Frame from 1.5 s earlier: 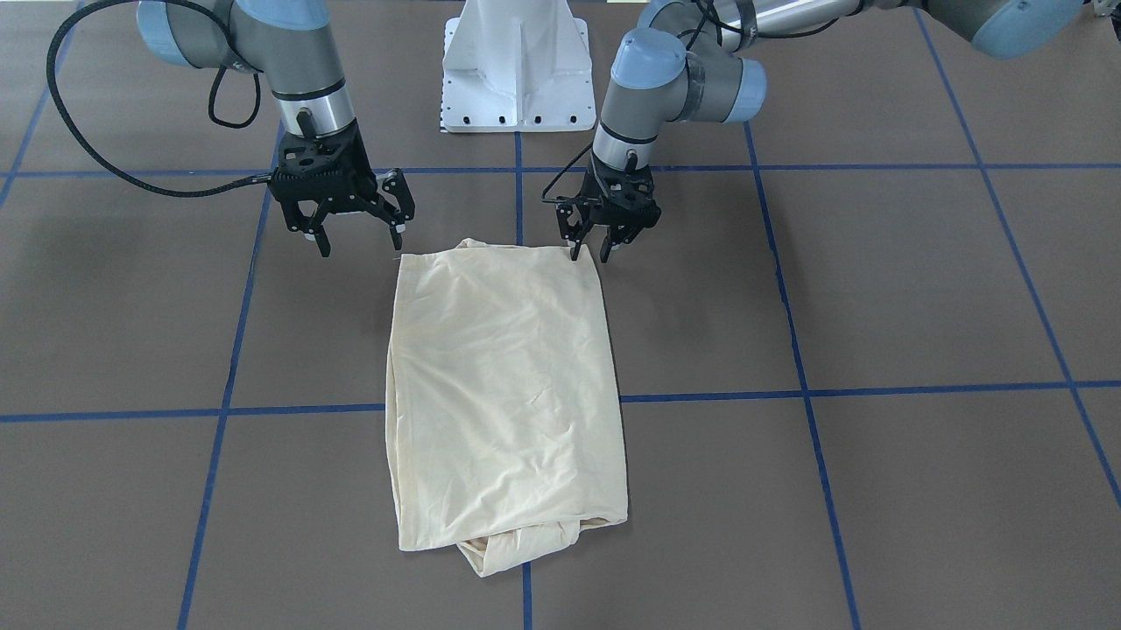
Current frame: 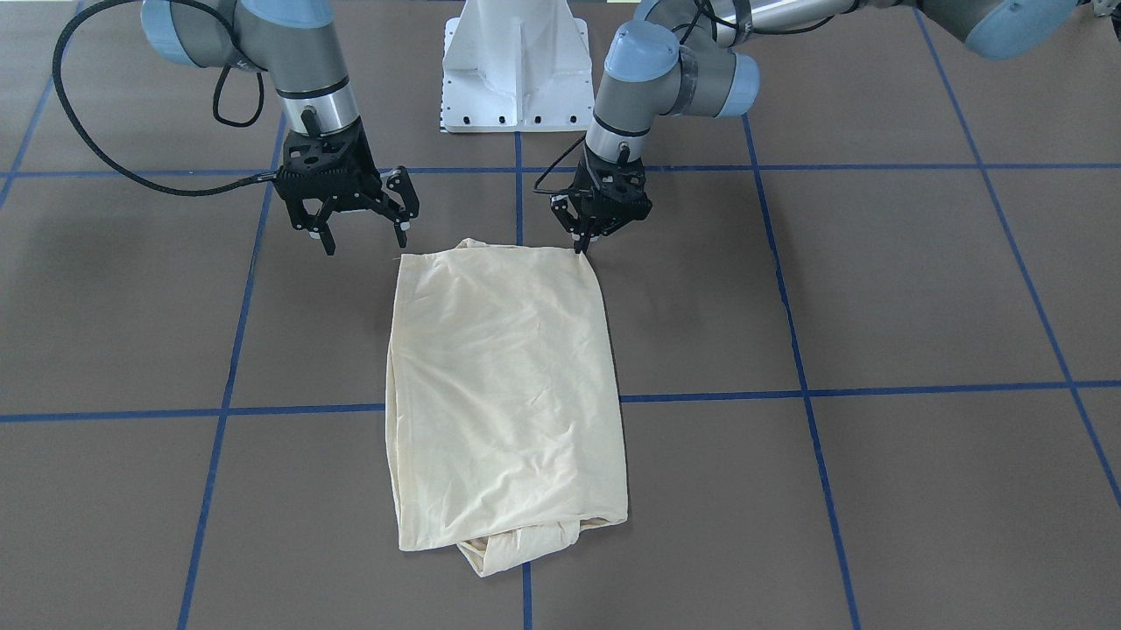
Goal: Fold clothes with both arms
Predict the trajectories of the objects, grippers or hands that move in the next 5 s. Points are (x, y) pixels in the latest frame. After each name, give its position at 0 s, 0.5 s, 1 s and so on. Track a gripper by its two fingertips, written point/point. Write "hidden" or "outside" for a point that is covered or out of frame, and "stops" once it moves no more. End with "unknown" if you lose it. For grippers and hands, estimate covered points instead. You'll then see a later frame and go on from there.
cream t-shirt: (504, 401) (504, 401) (504, 401) (504, 401) (504, 401) (504, 401) (504, 401) (504, 402) (504, 395) (502, 353) (496, 275)
robot's left gripper: (579, 252)/(578, 252) (577, 249)/(575, 249) (575, 248)/(575, 248) (576, 248)/(575, 248) (576, 247)/(576, 247) (577, 248)/(576, 247) (577, 247)/(576, 247) (577, 247)/(576, 247) (574, 243)/(573, 243) (571, 198)/(570, 198) (571, 128)/(569, 127)
robot's right gripper: (401, 247)/(336, 254) (437, 246)/(376, 247) (448, 270)/(398, 267) (457, 274)/(411, 271) (457, 278)/(415, 274) (459, 276)/(424, 273) (459, 277)/(428, 273) (449, 274)/(447, 274) (452, 269)/(450, 269) (445, 225)/(443, 225) (446, 156)/(444, 156)

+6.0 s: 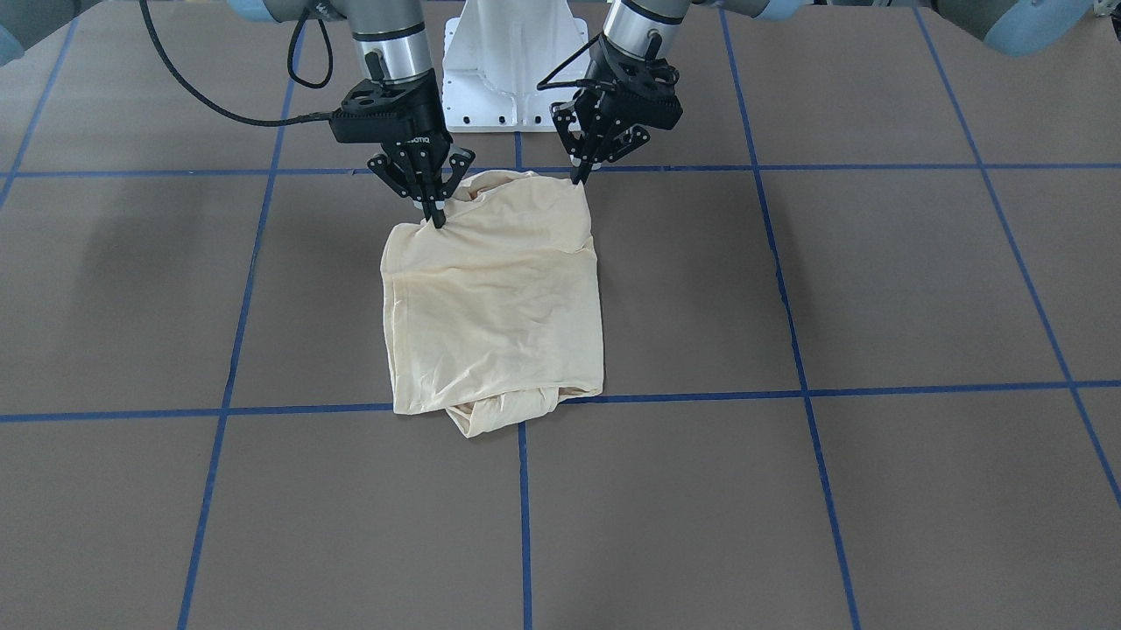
cream t-shirt: (494, 304) (495, 326) (495, 348) (496, 364) (496, 367) stops
robot's left gripper: (583, 212)/(582, 212) (598, 278)/(597, 278) (602, 344)/(601, 344) (604, 357)/(599, 357) (642, 345)/(584, 336) (772, 302)/(696, 281) (1052, 291)/(959, 267) outside outside outside outside
robot's right gripper: (438, 253)/(436, 253) (448, 313)/(446, 313) (440, 365)/(437, 364) (458, 401)/(453, 400) (451, 424)/(397, 421) (325, 390)/(239, 394) (26, 307)/outside outside outside stops

